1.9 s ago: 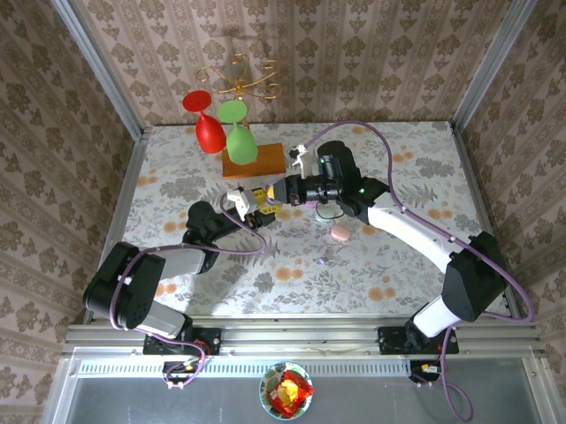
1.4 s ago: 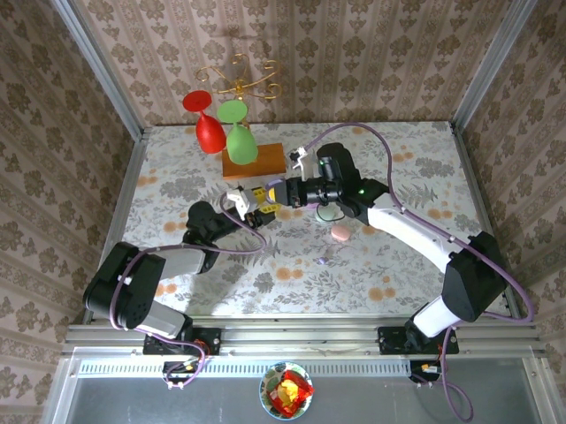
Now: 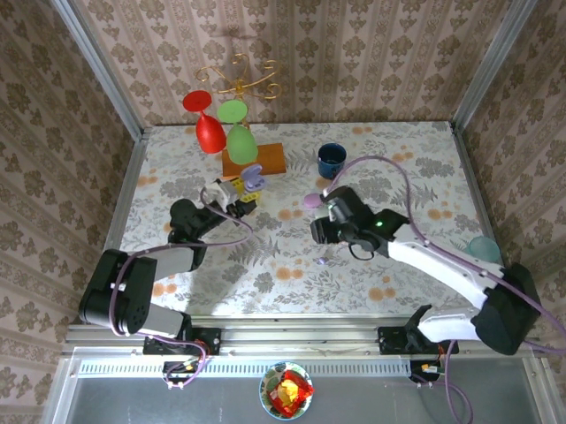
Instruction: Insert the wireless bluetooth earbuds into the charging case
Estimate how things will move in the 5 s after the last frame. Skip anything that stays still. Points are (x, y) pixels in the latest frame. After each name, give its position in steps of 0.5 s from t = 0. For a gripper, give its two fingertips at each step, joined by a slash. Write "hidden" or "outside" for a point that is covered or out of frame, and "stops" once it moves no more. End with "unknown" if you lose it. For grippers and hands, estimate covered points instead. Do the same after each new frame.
lavender earbud charging case: (253, 178) (248, 179) (245, 179) (245, 180) (245, 180) (245, 180) (245, 180) (246, 181) (249, 183) (261, 191) (276, 201)
lavender earbud: (323, 261) (323, 261) (323, 261) (323, 261) hidden hidden hidden hidden (315, 265) (317, 249) hidden
robot's left gripper: (253, 182)/(259, 190) (245, 182)/(252, 190) (245, 183)/(252, 191) (245, 183)/(251, 191) (245, 184)/(252, 192) (245, 184)/(252, 192) (245, 184)/(252, 192) (246, 185)/(253, 193) (247, 186)/(254, 194) (262, 197)/(268, 205) (278, 207)/(283, 215)
robot's right gripper: (317, 228)/(333, 223) (312, 256)/(327, 251) (308, 253)/(322, 249) (309, 257)/(323, 253) (311, 265)/(324, 262) (307, 275)/(320, 272) (310, 262)/(321, 261) (311, 264)/(317, 264) (314, 261)/(318, 260) (312, 227)/(316, 226) (295, 196)/(299, 194)

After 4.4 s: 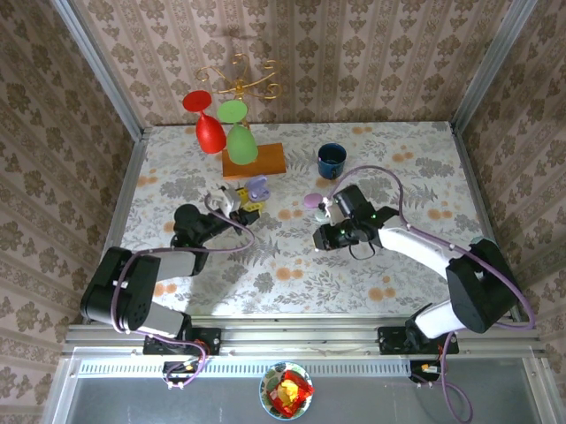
lavender earbud charging case: (257, 189) (274, 201) (283, 202) stops
lavender earbud: (317, 249) hidden hidden hidden hidden hidden hidden (288, 207) stops
robot's left gripper: (257, 193)/(263, 201) (272, 204)/(278, 212) (281, 206)/(286, 215) stops
robot's right gripper: (315, 242)/(319, 241) (302, 202)/(306, 201) (291, 200)/(296, 198) (291, 200)/(295, 199) (288, 200)/(293, 198) (287, 200)/(293, 198) (287, 202)/(294, 199) (289, 205)/(297, 201) (291, 204)/(296, 202) (291, 205)/(294, 203) (293, 201)/(301, 197)

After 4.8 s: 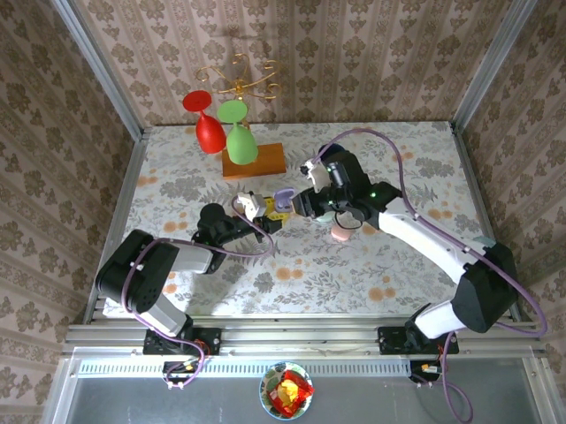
lavender earbud charging case: (285, 200) (284, 200) (283, 201) (284, 194) (288, 190) (290, 191) (299, 196) (303, 218) (304, 236) stops
robot's left gripper: (283, 204)/(288, 213) (283, 203)/(288, 212) (282, 202)/(287, 212) (282, 195)/(287, 204) (288, 190)/(293, 199) (289, 188)/(294, 198) (280, 188)/(295, 218) (272, 215)/(286, 246) (268, 227)/(281, 256) (220, 198)/(248, 217) (167, 207)/(199, 209)
robot's right gripper: (293, 203)/(299, 200) (291, 197)/(304, 192) (280, 183)/(296, 177) (290, 189)/(308, 188) (292, 182)/(299, 192) (294, 185)/(295, 189) (306, 187)/(308, 191) (305, 216)/(310, 219) (305, 228)/(315, 232) (328, 194)/(356, 192) (377, 198)/(408, 198)

